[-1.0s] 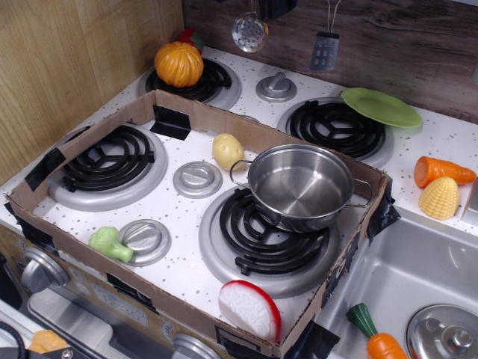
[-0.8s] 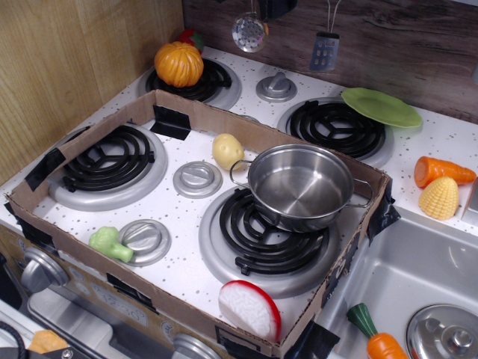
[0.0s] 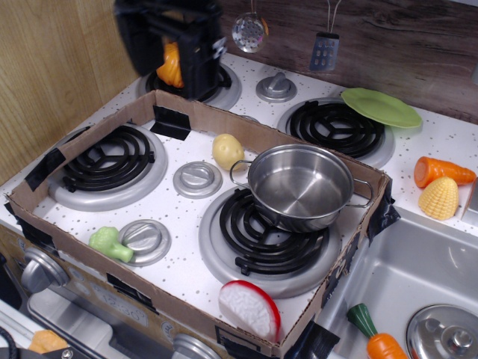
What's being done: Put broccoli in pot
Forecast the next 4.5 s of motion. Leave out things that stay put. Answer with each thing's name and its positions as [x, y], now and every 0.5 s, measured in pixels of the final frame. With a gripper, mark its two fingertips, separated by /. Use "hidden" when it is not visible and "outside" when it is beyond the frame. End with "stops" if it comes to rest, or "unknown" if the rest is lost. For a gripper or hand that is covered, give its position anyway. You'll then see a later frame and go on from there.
green toy broccoli: [110, 245] [110, 245] [110, 245] [110, 245] [110, 245] [114, 238] [130, 182] [170, 131] [305, 101] [335, 146]
black robot gripper: [146, 73]/[196, 97] [102, 136]/[155, 158] [72, 188]/[131, 202] [78, 211]/[133, 229] [74, 233]/[124, 251] [89, 239]/[138, 260] [106, 185]/[157, 204] [146, 137]/[198, 153] [278, 109]/[327, 128] [308, 129]/[365, 154]

